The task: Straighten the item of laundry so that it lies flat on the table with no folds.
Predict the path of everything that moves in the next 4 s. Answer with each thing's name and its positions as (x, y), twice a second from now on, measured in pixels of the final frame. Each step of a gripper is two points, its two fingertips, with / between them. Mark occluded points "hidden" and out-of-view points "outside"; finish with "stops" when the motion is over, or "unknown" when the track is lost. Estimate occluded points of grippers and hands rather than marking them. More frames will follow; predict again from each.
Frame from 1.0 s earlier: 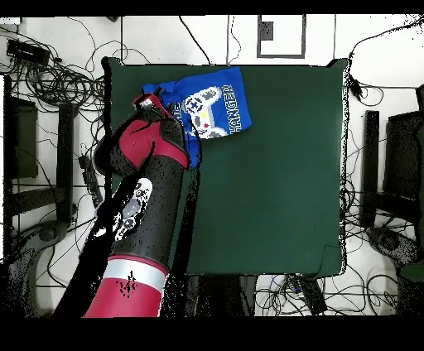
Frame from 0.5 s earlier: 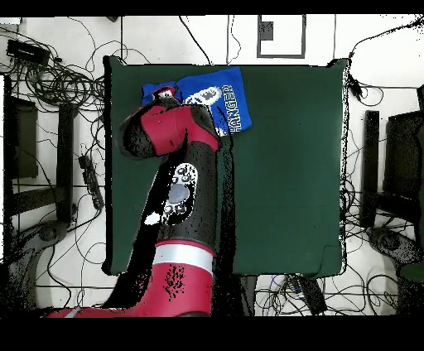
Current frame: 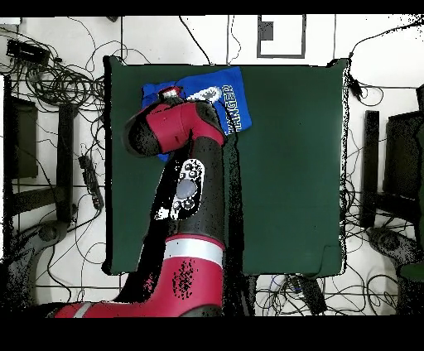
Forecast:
blue printed T-shirt: (193, 113) (193, 113) (193, 113) (193, 113) (193, 113) (191, 111) (188, 108) (185, 106) (185, 105)
gripper: (184, 88)/(189, 102) (168, 79)/(175, 92) (154, 76)/(161, 88) (155, 88)/(161, 99) (152, 81)/(159, 93) (145, 73)/(152, 84) (138, 67)/(146, 77) (136, 59)/(146, 69) (147, 54)/(158, 63)

